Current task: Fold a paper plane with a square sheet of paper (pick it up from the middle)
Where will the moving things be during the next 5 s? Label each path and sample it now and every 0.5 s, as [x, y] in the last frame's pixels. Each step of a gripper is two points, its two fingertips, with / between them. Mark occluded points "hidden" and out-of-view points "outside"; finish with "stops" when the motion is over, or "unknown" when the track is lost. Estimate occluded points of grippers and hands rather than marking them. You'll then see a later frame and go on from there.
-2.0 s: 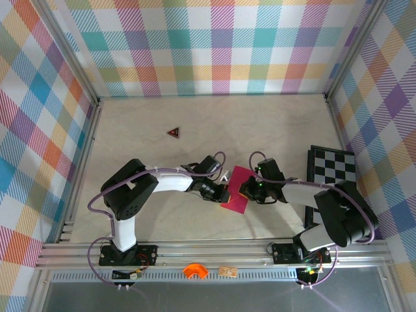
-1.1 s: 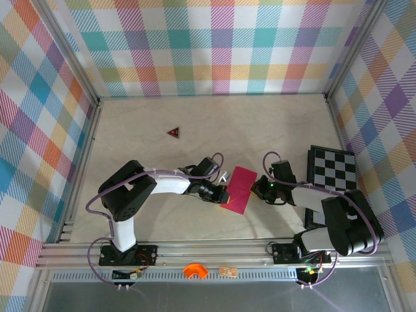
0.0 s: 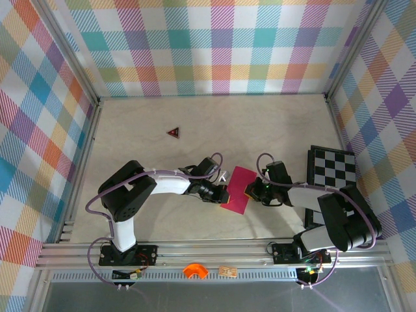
robot's left gripper: [228, 202]/[228, 202] [234, 196]/[234, 196] [233, 200]/[233, 200] [221, 204]/[221, 204] [222, 199]/[222, 199] [226, 199]/[226, 199] [226, 199]/[226, 199] [226, 199]/[226, 199] [223, 204]/[223, 204] stops
robot's right gripper: [246, 192]/[247, 192] [246, 192]/[247, 192] [246, 192]/[246, 192] [246, 192]/[246, 192] [247, 192]/[247, 192] [245, 188]/[246, 188] [238, 195]/[238, 196] [251, 190]/[252, 190] [249, 188]/[250, 188] [239, 197]/[240, 197] [250, 188]/[252, 189]

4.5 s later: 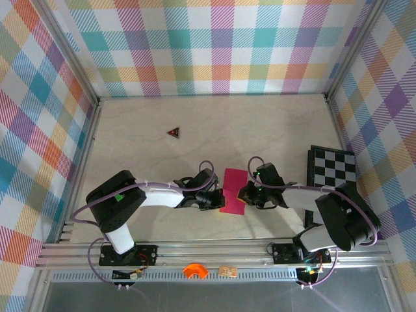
red paper sheet: [234, 192] [234, 192] [234, 192] [234, 192] [234, 191] [234, 191] [234, 191] [234, 191] [234, 191] [234, 190] [239, 180]
robot's left gripper: [224, 204]/[224, 204] [224, 204]/[224, 204] [232, 187]/[233, 187] [225, 197]/[225, 197] [225, 197]/[226, 197] [225, 197]/[225, 197] [225, 197]/[225, 197] [226, 198]/[226, 198] [226, 198]/[226, 198] [226, 198]/[226, 198] [216, 180]/[217, 180]
robot's right gripper: [239, 197]/[239, 197] [250, 188]/[252, 189] [249, 187]/[254, 192] [240, 204]/[246, 209] [237, 208]/[244, 214] [236, 202]/[243, 207] [239, 192]/[244, 197] [241, 189]/[245, 192] [242, 189]/[245, 191] [243, 189]/[244, 190] [246, 178]/[246, 178]

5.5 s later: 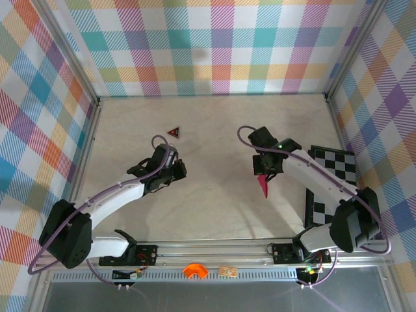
red paper sheet: [263, 175] [248, 175] [224, 177] [221, 179] [222, 179] [223, 179] [222, 179] stops
robot's left gripper: [181, 169]/[183, 169] [159, 169]/[161, 168] [153, 171]/[156, 170] [185, 178]/[189, 177] [206, 183]/[211, 180] [209, 187]/[215, 184] [215, 184]/[215, 184] stops
robot's right gripper: [266, 168]/[267, 167] [244, 171]/[245, 170] [210, 177]/[215, 175] [222, 176]/[227, 178] [228, 180]/[230, 182] [230, 181]/[231, 183] [228, 179]/[232, 182] [224, 189]/[232, 186] [216, 203]/[223, 193] [218, 196]/[224, 187] [219, 194]/[222, 190]

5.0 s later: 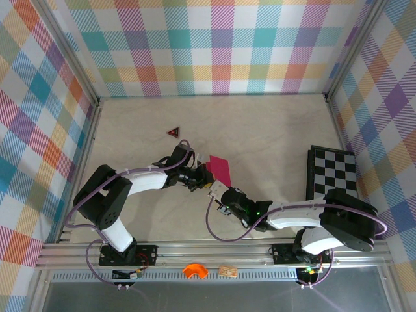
red paper sheet: [220, 177] [220, 178] [219, 185] [223, 187] [221, 193] [222, 195] [225, 194] [228, 194] stops
robot's left gripper: [215, 182]/[215, 182] [213, 183]/[216, 181] [191, 181]/[201, 177] [178, 191]/[188, 186] [177, 174]/[183, 169] [194, 166]/[195, 164] [216, 166]/[218, 165] [226, 185]/[226, 185] stops
robot's right gripper: [219, 194]/[222, 190] [220, 193]/[220, 193] [218, 198]/[218, 198] [220, 201]/[220, 201] [214, 201]/[215, 201] [211, 204]/[211, 204] [224, 207]/[224, 207] [225, 205]/[225, 205] [231, 203]/[231, 203] [234, 199]/[235, 199] [235, 200]/[235, 200]

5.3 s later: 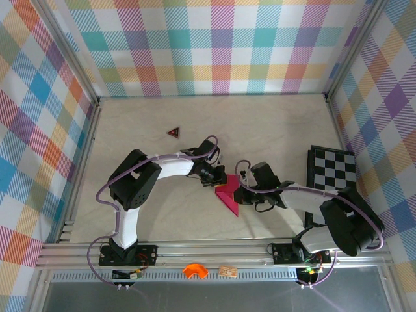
robot's left gripper: [224, 184]/[225, 184] [224, 184]/[225, 184] [224, 184]/[225, 184] [224, 184]/[225, 184] [224, 184]/[225, 184] [224, 184]/[225, 184] [222, 181]/[225, 181] [220, 185]/[220, 185] [226, 190]/[226, 190] [219, 196]/[219, 196] [226, 193]/[226, 193]

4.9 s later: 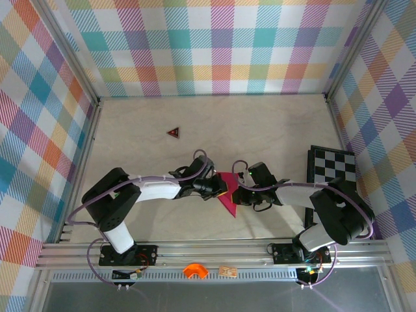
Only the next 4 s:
robot's left gripper: [227, 190]/[227, 190] [222, 198]/[222, 198] stops
robot's right gripper: [233, 200]/[233, 200] [233, 200]/[234, 200] [229, 191]/[234, 192] [226, 207]/[226, 207] [233, 216]/[234, 216] [226, 208]/[228, 209] [237, 220]/[239, 221] [230, 206]/[231, 206] [228, 208]/[229, 208]

